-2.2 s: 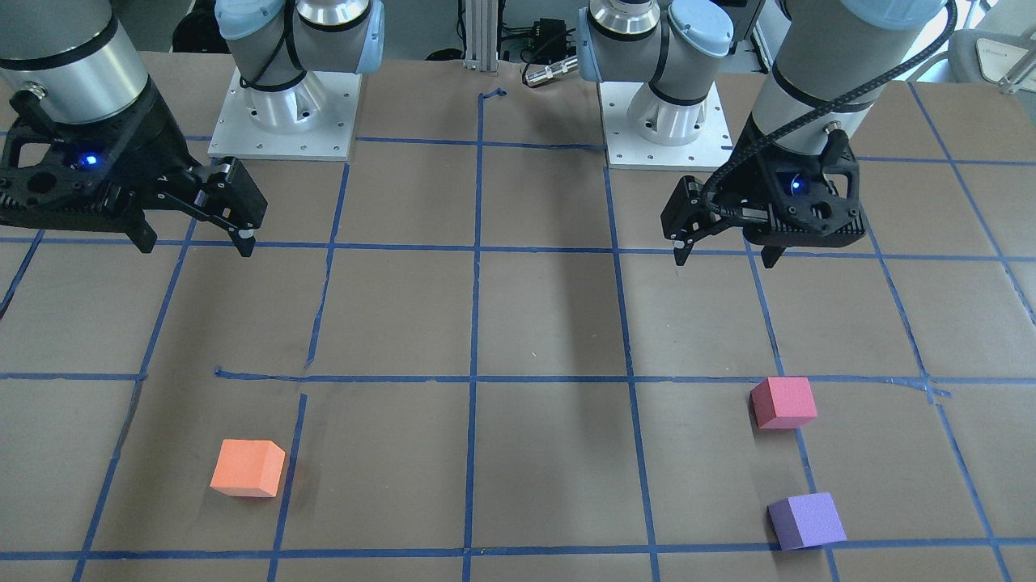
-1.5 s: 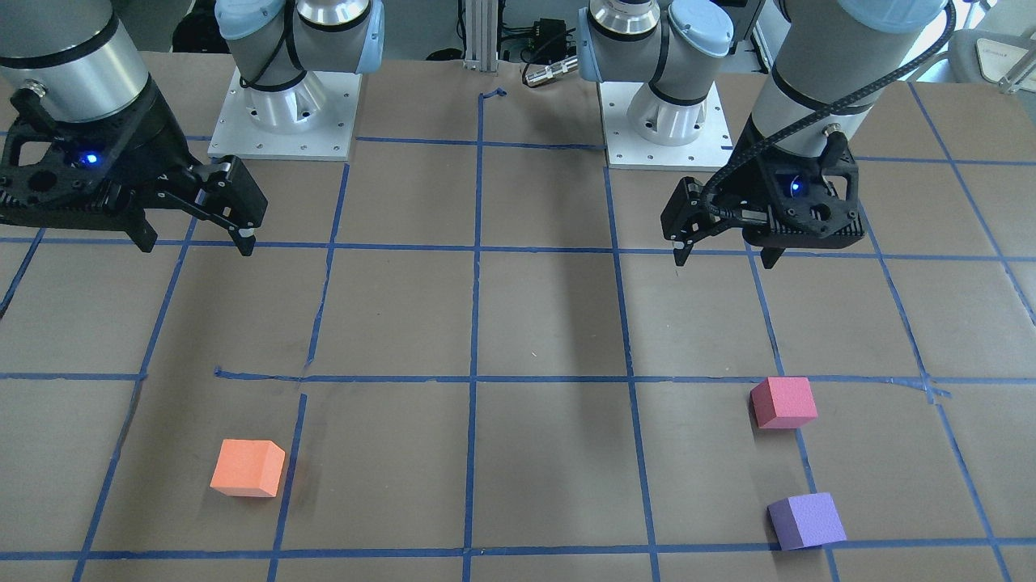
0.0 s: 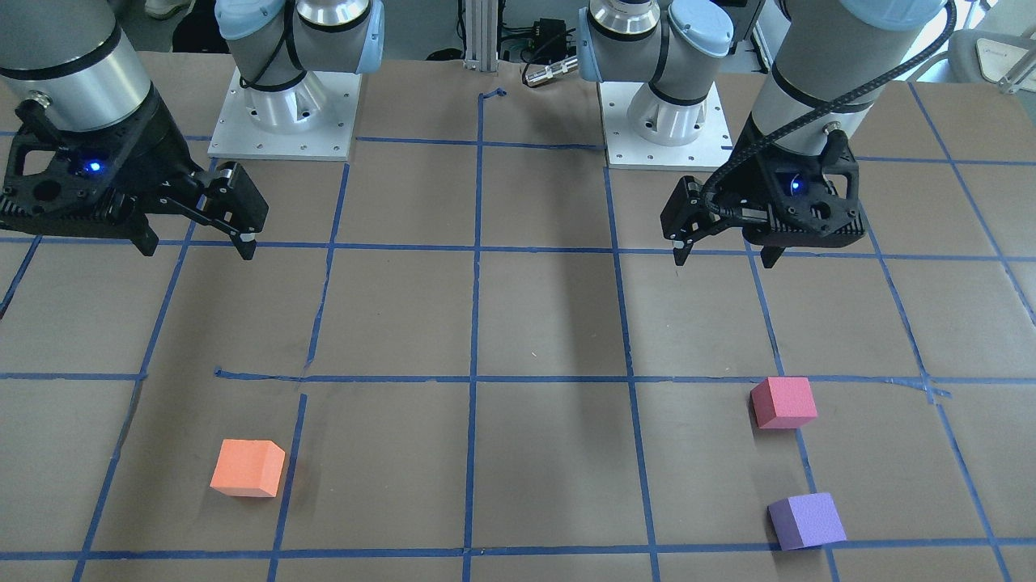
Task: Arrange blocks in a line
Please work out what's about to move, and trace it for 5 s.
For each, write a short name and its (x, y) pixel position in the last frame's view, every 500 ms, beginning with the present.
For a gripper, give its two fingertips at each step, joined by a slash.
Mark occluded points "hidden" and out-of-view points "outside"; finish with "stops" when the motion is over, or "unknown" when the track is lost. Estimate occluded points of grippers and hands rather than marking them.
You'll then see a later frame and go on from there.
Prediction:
orange block: (248, 467) (248, 467) (248, 467) (248, 467) (248, 467) (248, 467) (248, 467) (248, 467) (248, 467) (252, 467) (337, 458)
robot's right gripper: (248, 252)/(157, 249) (248, 253)/(156, 249) (247, 254)/(156, 250) (247, 258)/(156, 254) (235, 299)/(143, 295) (256, 417)/(173, 414) (283, 452)/(211, 453) (278, 455)/(210, 458) (275, 466)/(213, 467) (269, 470)/(225, 471) (281, 478)/(239, 479)

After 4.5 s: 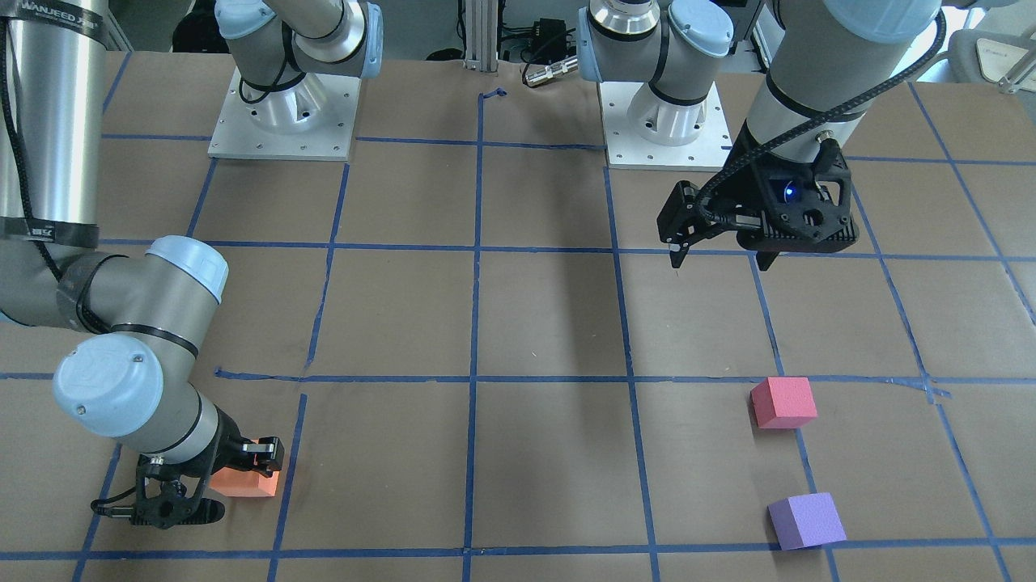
orange block: (248, 467) (332, 458) (417, 449) (502, 440) (528, 442) (537, 443) stops
robot's left gripper: (756, 266)/(677, 264) (759, 265)/(680, 263) (769, 261)/(691, 260) (797, 256)/(720, 260) (827, 257)/(753, 265) (832, 259)/(757, 265) (827, 266)/(753, 271) (812, 281)/(738, 287) (745, 326)/(671, 331) (664, 390)/(591, 393) (614, 428)/(543, 430)
robot's right gripper: (269, 470)/(225, 471) (278, 478)/(236, 478) (400, 466)/(358, 467) (524, 446)/(484, 445) (557, 441)/(518, 440) (569, 439)/(506, 437) (559, 426)/(491, 424) (471, 328)/(390, 321) (361, 221)/(273, 211) (331, 198)/(244, 191) (315, 214)/(227, 208)

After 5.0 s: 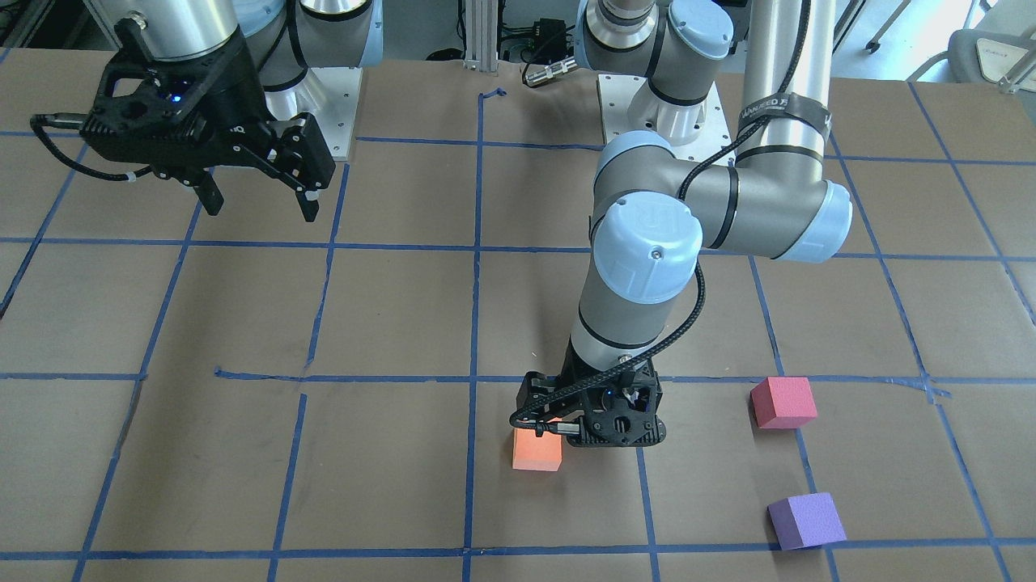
orange block: (537, 443) (537, 443) (537, 443) (568, 446) (631, 452) (687, 453) (738, 451) (789, 449) (812, 448) (803, 451) (799, 457)
robot's left gripper: (612, 429)/(541, 431) (583, 447)/(517, 453) (561, 453)/(499, 458) (556, 458)/(515, 459) (609, 459)/(568, 458) (737, 472)/(694, 474) (821, 472)/(779, 473) (838, 466)/(798, 466) (827, 460)/(789, 460) (813, 461)/(776, 461) (810, 469)/(774, 470)
robot's right gripper: (312, 215)/(223, 209) (291, 220)/(203, 214) stops

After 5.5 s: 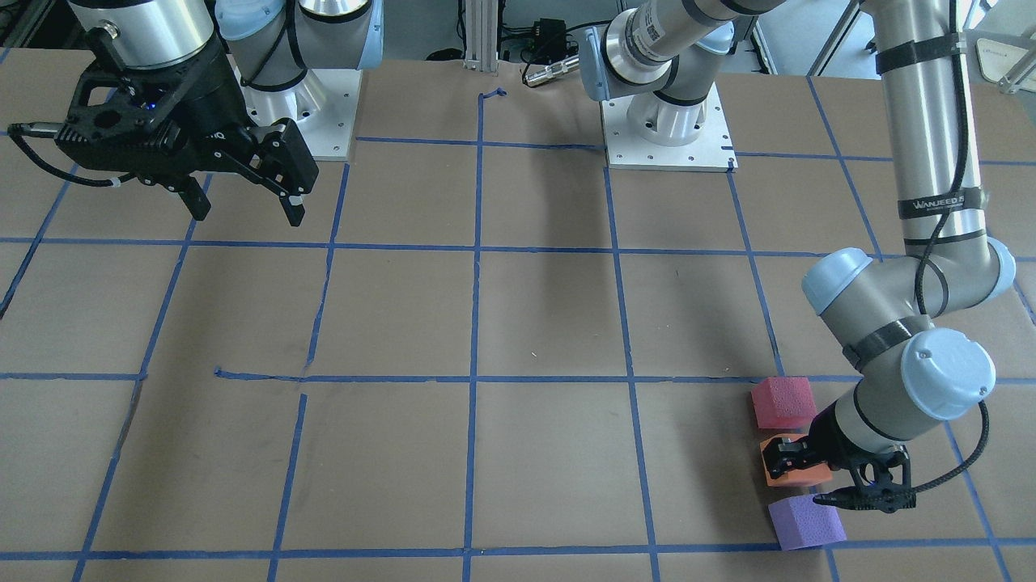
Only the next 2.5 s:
robot's left gripper: (809, 473)/(773, 474) (810, 472)/(772, 474) (843, 466)/(783, 472) (851, 429)/(786, 434) (796, 366)/(721, 362) (762, 298)/(681, 289)

